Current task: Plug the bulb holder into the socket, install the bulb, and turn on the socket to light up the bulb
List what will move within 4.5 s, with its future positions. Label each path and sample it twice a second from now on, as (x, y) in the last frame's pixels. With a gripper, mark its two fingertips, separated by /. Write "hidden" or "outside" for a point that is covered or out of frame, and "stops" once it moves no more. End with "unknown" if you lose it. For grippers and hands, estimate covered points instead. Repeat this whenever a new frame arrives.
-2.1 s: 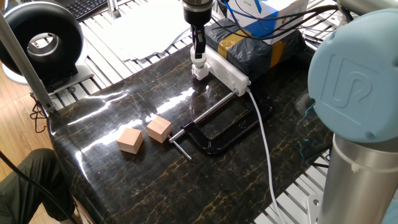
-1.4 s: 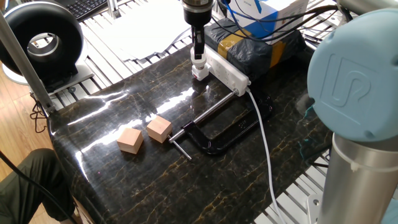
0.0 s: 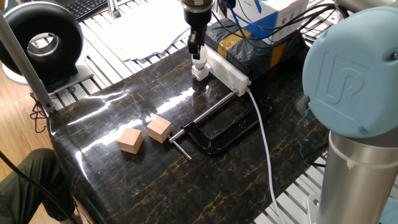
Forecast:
gripper: (196, 56)/(196, 56) (196, 57)/(196, 56) (194, 60)/(198, 54) (193, 62)/(198, 52) (193, 62)/(198, 50) (194, 60)/(198, 48) (196, 56)/(199, 43) (195, 50)/(197, 39) (184, 49)/(184, 49) (176, 59)/(175, 59)

